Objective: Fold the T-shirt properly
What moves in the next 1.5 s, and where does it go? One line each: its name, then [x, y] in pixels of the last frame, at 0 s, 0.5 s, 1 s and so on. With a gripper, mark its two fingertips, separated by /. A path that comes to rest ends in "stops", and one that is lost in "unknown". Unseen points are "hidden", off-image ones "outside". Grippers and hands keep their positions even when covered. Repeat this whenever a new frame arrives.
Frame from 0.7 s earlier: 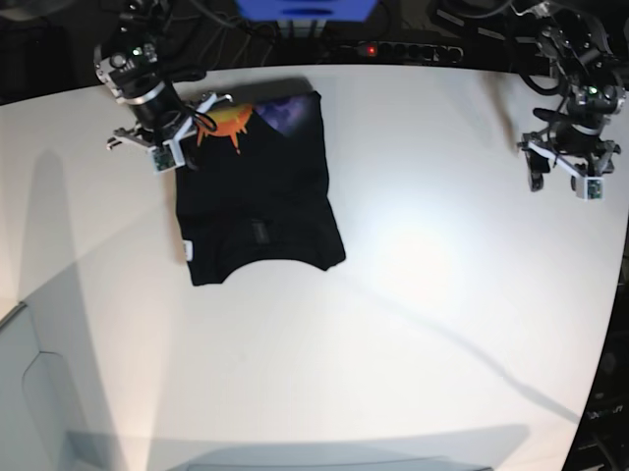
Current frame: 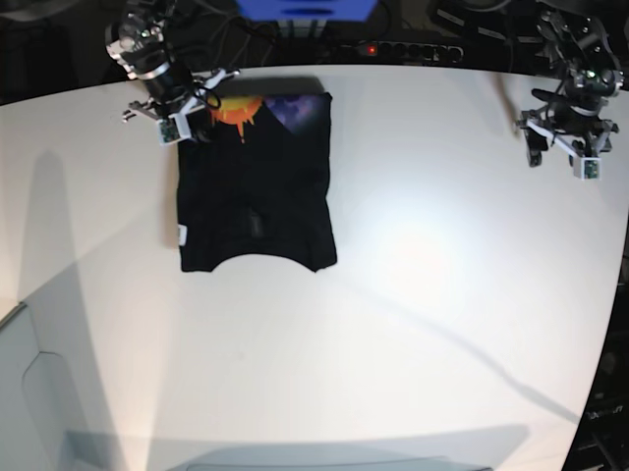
robot's left gripper: [567, 165]/[532, 164] [554, 141]/[528, 140] [525, 66]/[525, 66] outside
robot's right gripper: [210, 138]/[208, 138] [195, 148]/[193, 148] [184, 83]/[183, 83] [180, 20]/[178, 21]

